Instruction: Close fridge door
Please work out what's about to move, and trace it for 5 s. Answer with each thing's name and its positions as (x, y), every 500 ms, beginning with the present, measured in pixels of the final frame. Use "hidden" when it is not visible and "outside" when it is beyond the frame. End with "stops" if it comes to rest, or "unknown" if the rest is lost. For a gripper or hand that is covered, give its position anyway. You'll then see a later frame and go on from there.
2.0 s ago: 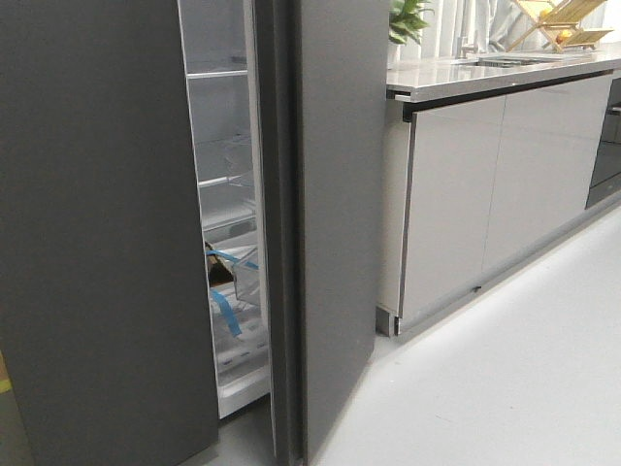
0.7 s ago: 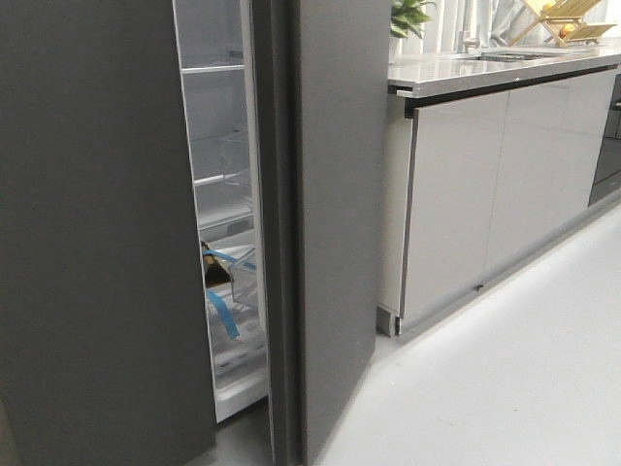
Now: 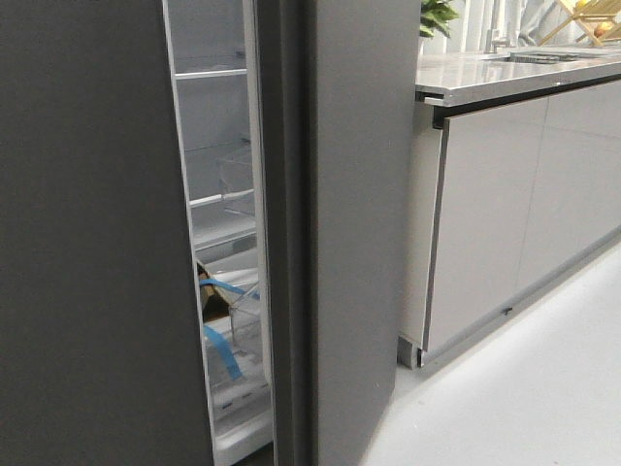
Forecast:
dark gray fridge door: (332, 223) (307, 226) (303, 225) (292, 224) (276, 223) (271, 222) stops

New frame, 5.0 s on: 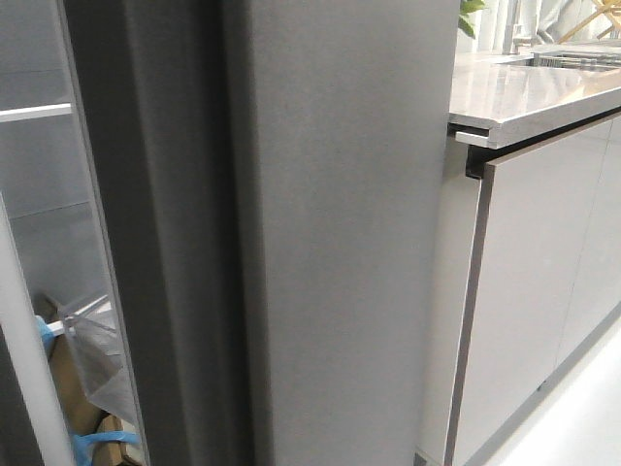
dark gray fridge door: (270, 222) (270, 222) (270, 222) (258, 223) (228, 224) (219, 227) stops

